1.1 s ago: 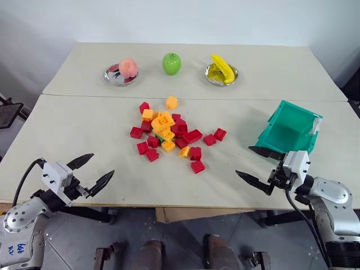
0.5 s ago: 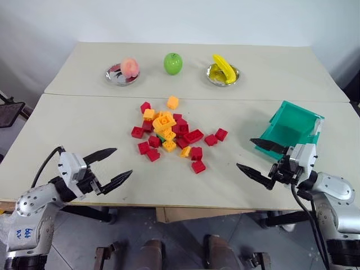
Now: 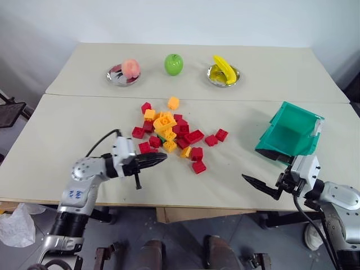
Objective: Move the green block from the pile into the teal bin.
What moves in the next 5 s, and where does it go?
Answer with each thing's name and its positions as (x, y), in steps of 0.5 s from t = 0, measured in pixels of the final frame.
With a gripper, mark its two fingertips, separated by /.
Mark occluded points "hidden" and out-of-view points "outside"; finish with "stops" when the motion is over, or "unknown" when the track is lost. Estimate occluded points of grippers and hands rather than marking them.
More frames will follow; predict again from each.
green block: (164, 135) (164, 135) (164, 135) (164, 135) (164, 135) (164, 135) (164, 134) (200, 143) (250, 159) (235, 167) (235, 167)
long yellow block: (164, 123) (154, 108) (151, 98) stops
long yellow block: (165, 133) (168, 124) (169, 118) stops
long yellow block: (161, 116) (155, 116) (150, 115) stops
left gripper: (166, 155)/(168, 157) (165, 120)/(166, 122) (159, 128)/(160, 130) (123, 147)/(132, 157) (107, 140)/(123, 157) (149, 127)/(161, 142) (159, 129)/(168, 139) (196, 137)/(201, 146) (248, 147)/(247, 163) (222, 141)/(218, 166) (155, 148)/(156, 176)
right gripper: (255, 150)/(241, 174) (251, 146)/(236, 170) (245, 144)/(230, 169) (238, 143)/(225, 167) (235, 142)/(224, 167) (240, 145)/(227, 170) (240, 147)/(226, 170) (262, 153)/(243, 175) (295, 164)/(270, 184) (291, 167)/(268, 188) (254, 151)/(243, 173)

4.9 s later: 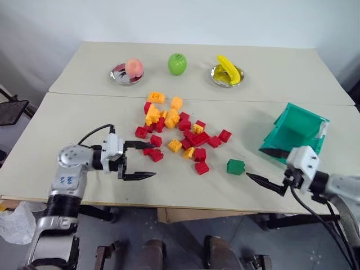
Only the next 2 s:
green block: (235, 167) (235, 167) (267, 147) (299, 127) (280, 138)
left gripper: (156, 146)/(156, 174) (150, 153)/(155, 182) (161, 143)/(167, 173) (168, 133)/(175, 161) (157, 133)/(166, 159)
right gripper: (259, 150)/(245, 173) (237, 155)/(232, 175) (272, 143)/(261, 154) (317, 114)/(295, 126) (317, 111)/(290, 127)

